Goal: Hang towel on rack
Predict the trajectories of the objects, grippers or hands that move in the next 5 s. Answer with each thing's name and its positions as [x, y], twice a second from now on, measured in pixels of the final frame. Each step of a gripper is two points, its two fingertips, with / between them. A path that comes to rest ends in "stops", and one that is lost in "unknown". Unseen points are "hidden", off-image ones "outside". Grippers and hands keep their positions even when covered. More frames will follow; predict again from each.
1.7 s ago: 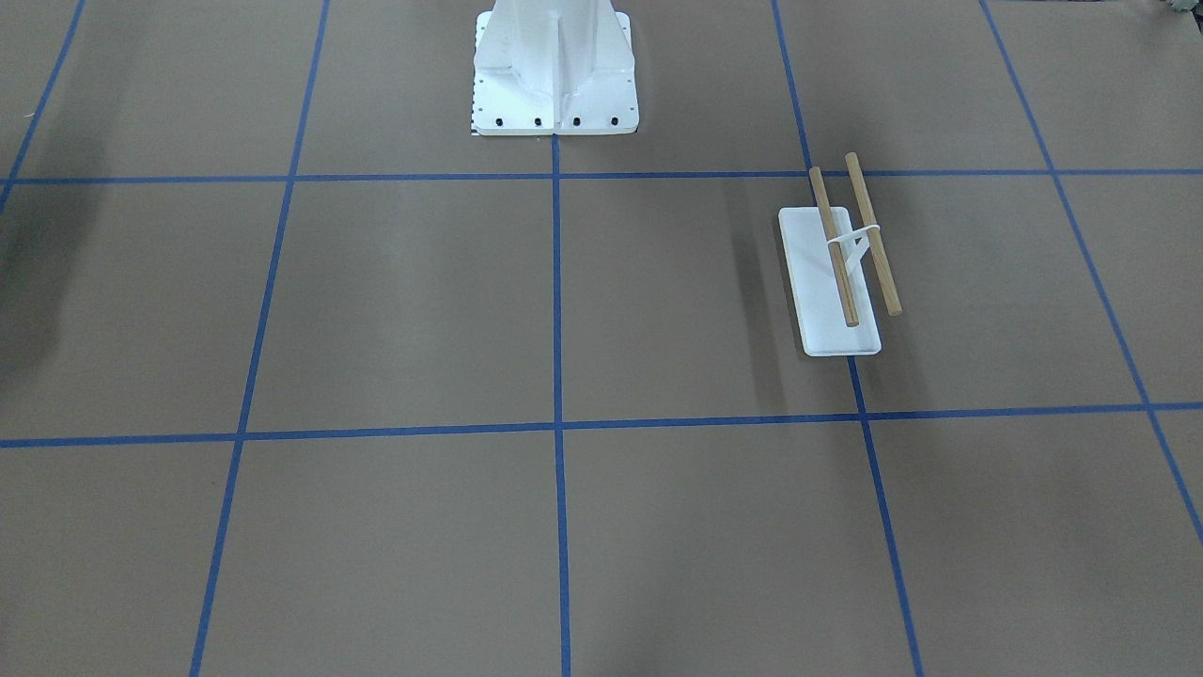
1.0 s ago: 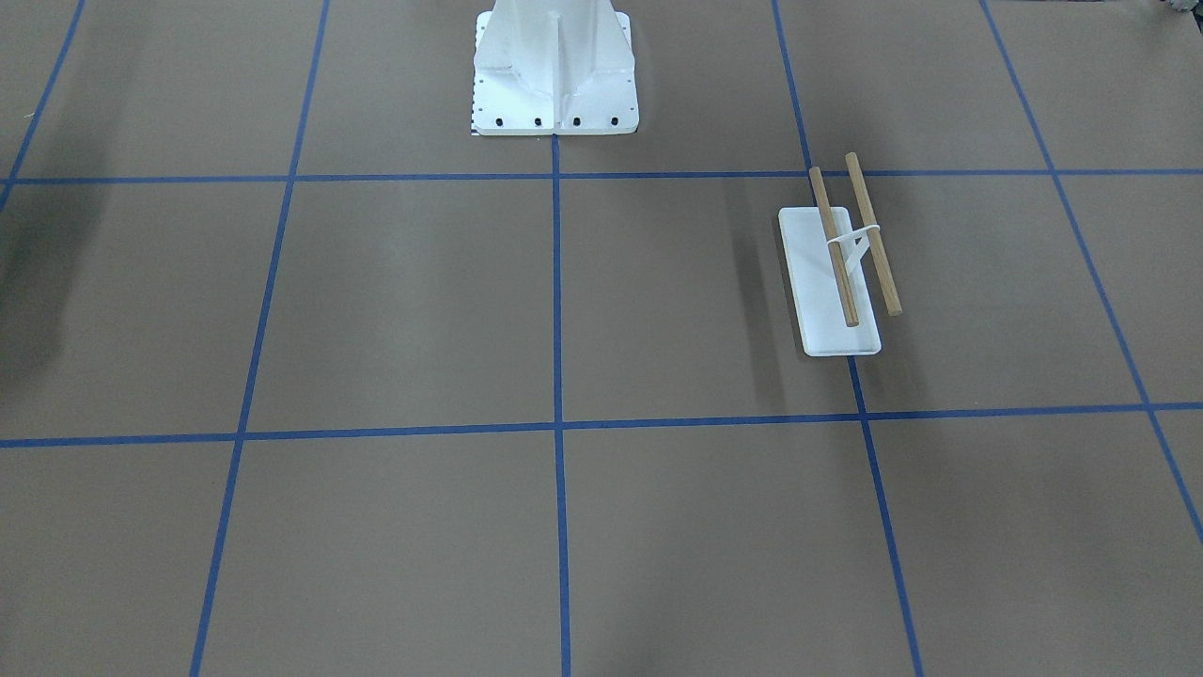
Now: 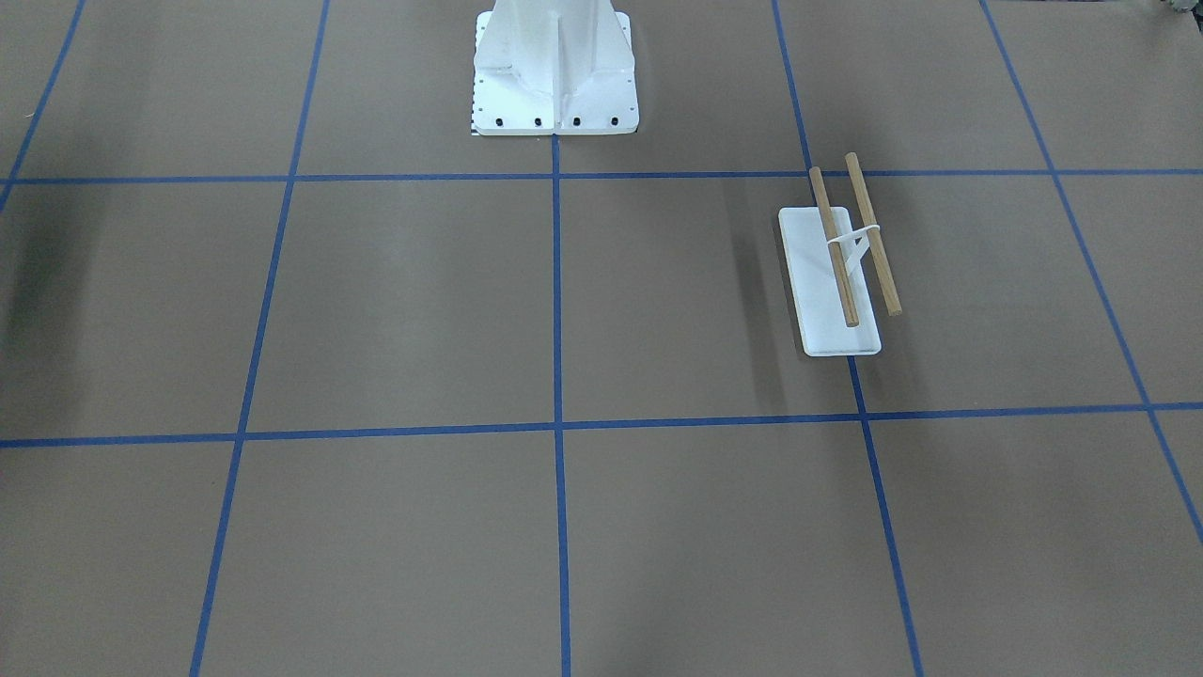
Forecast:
blue towel: hidden hidden hidden [317, 414] [425, 395] [518, 360] [540, 347] [561, 334] [569, 327] stops
robot's left gripper: outside outside outside/[1185, 250] [1076, 313]/[1005, 255] [896, 303]/[839, 238] [728, 310]/[677, 247] [673, 299]/[624, 236] [647, 295]/[599, 236] [641, 293]/[594, 234] [630, 288]/[597, 247] [617, 275]/[612, 268]
robot's right gripper: outside outside [85, 398]/[83, 400] [263, 387]/[261, 389] [392, 354]/[391, 355] [495, 315]/[493, 316] [534, 293]/[532, 294] [551, 279]/[550, 280] [559, 271]/[557, 272] stops

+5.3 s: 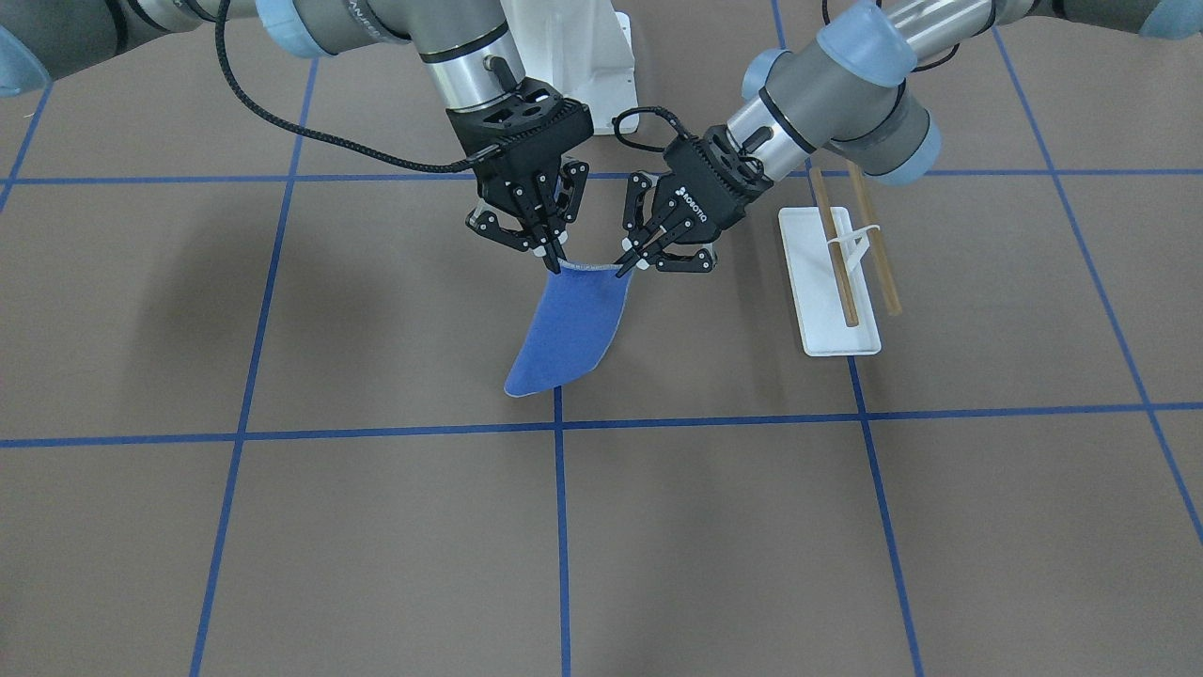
blue towel: [571, 327] [587, 326] [603, 326] [658, 318] [754, 303] [801, 296] [837, 290] [872, 284] [859, 285] stops
robot's left gripper: [617, 272]/[616, 271] [616, 270]/[615, 269] [640, 267]/[639, 266] [688, 250]/[687, 249] [784, 245]/[783, 245] [896, 235]/[896, 235] [958, 234]/[957, 234] [987, 247]/[981, 244] [1071, 259]/[1035, 240] outside/[1196, 260] outside
robot's right gripper: [560, 270]/[558, 271] [572, 244]/[533, 267] [496, 254]/[414, 299] [323, 336]/[228, 372] [168, 398]/[63, 426] [7, 416]/outside outside outside outside outside outside

